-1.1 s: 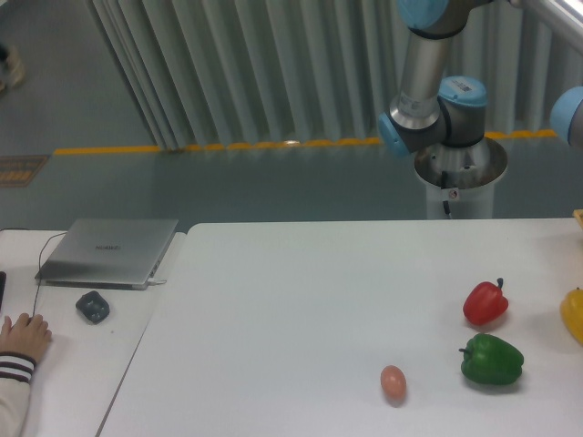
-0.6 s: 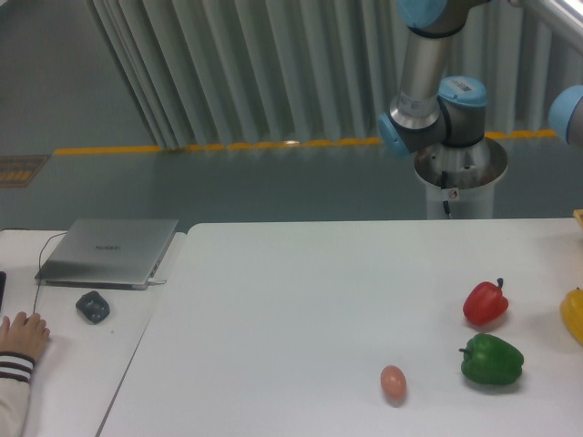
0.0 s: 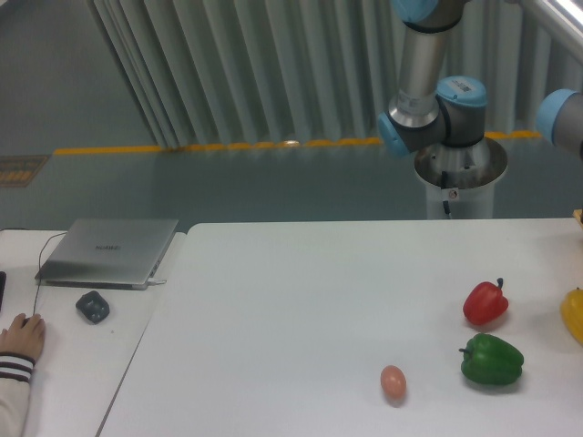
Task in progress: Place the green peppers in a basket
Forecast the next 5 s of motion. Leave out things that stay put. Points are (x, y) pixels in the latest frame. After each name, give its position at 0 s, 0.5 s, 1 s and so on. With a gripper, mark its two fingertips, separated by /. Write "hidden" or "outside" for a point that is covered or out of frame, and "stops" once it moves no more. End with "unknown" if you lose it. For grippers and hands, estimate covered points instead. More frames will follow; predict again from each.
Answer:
green bell pepper: (492, 360) (492, 360) (492, 360) (492, 360) (492, 360) (492, 362) (493, 362) (503, 351) hidden hidden hidden
gripper: outside outside/(572, 278) (533, 329)/(523, 288) (506, 361)/(507, 318) (504, 379)/(506, 335) (500, 387)/(503, 343) (499, 378)/(500, 357) (522, 354)/(521, 337) outside outside outside

